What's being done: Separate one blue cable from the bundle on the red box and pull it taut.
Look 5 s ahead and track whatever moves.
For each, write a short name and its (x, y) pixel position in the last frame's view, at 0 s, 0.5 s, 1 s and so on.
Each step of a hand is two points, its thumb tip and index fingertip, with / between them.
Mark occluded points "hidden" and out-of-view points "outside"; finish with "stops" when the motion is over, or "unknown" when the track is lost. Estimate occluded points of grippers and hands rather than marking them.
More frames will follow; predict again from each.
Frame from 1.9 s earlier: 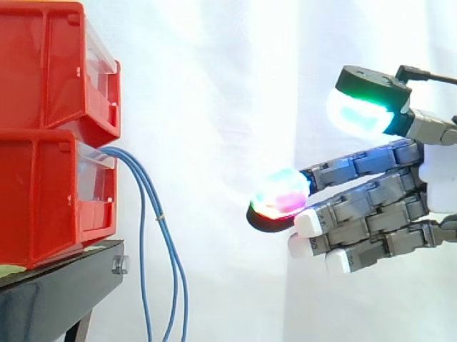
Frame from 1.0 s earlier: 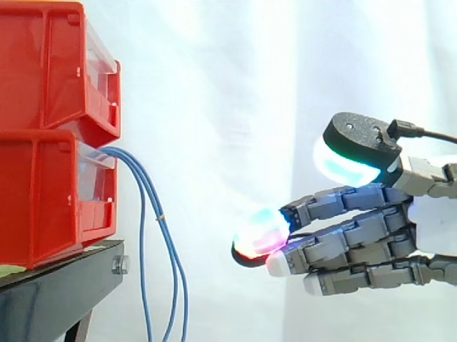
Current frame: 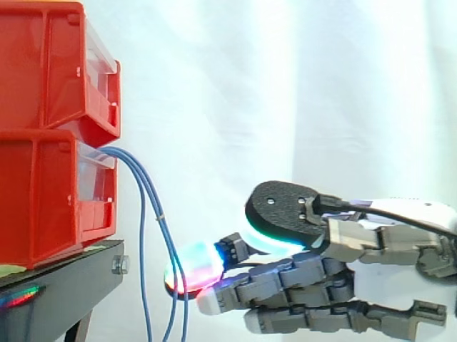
blue cable: (167, 232) (167, 232) (167, 232) (167, 231) (170, 230) (176, 229) (182, 225) (194, 218) (223, 205) (240, 187) (241, 168)
blue cable with yellow tag: (164, 229) (164, 229) (165, 229) (164, 229) (168, 228) (175, 228) (181, 225) (191, 218) (219, 204) (231, 180) (224, 154)
blue cable: (142, 231) (142, 231) (142, 231) (137, 231) (140, 230) (149, 229) (157, 228) (171, 223) (205, 214) (229, 200) (238, 187)
five-fingered robot hand: (251, 232)/(179, 271) (236, 239)/(168, 276) (226, 235)/(160, 274) (205, 249)/(138, 287) (197, 249)/(126, 292) (203, 225)/(135, 273) (204, 207)/(143, 253) (205, 190)/(151, 233) (217, 166)/(172, 213) (221, 149)/(187, 186) (218, 145)/(191, 162)

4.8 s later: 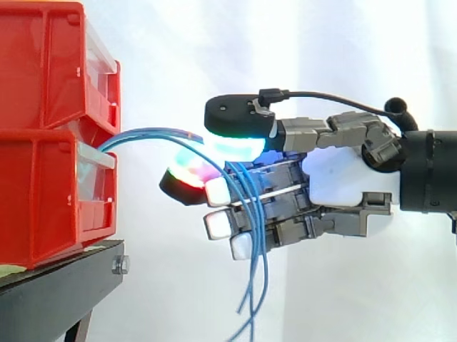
blue cable: (240, 170) (243, 166) (246, 162) (247, 164) (248, 163) (251, 164) (254, 167) (255, 167) (256, 165) (256, 177) (266, 175)
blue cable with yellow tag: (224, 156) (224, 151) (224, 145) (227, 150) (227, 149) (230, 150) (233, 155) (235, 154) (237, 150) (235, 167) (227, 159)
blue cable: (236, 187) (241, 186) (247, 184) (247, 185) (246, 186) (246, 189) (244, 192) (196, 210) (137, 232) stops
five-fingered robot hand: (217, 146)/(189, 164) (219, 144)/(193, 160) (222, 141)/(196, 157) (224, 143)/(201, 161) (225, 140)/(203, 161) (227, 129)/(205, 162) (230, 145)/(207, 166) (230, 139)/(207, 164) (228, 127)/(206, 160) (236, 155)/(214, 177) (243, 162)/(219, 175)

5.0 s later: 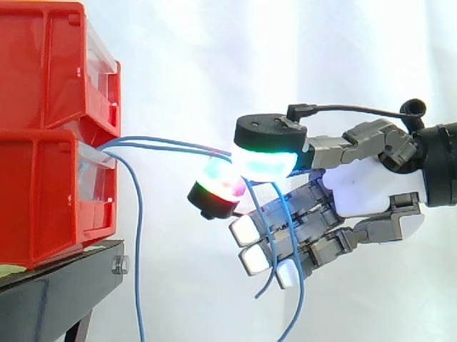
blue cable: (266, 175) (263, 173) (260, 170) (259, 171) (260, 173) (265, 186) (259, 204) (254, 216) (238, 241) (227, 235) (221, 223)
blue cable with yellow tag: (227, 159) (222, 175) (217, 191) (204, 203) (188, 215) (177, 223) (176, 225) (174, 226) (182, 228) (181, 226) (179, 224)
five-fingered robot hand: (243, 162)/(219, 175) (242, 154)/(220, 174) (240, 146)/(221, 174) (240, 147)/(223, 174) (242, 151)/(227, 176) (256, 170)/(240, 194) (275, 201)/(258, 225) (287, 223)/(273, 246) (308, 280)/(294, 301) (301, 278)/(283, 297) (288, 262)/(267, 281)

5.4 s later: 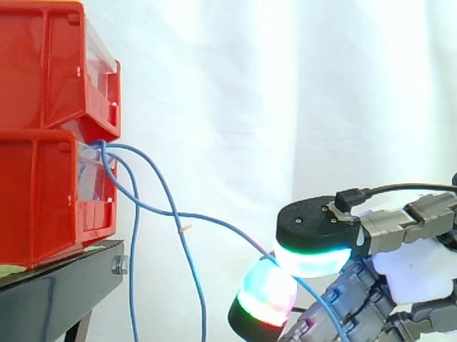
robot's hand: (330, 321) (333, 321) (333, 321) (333, 321) (335, 321) (337, 322) (339, 323) (339, 323) (339, 324) (342, 324) (343, 325)

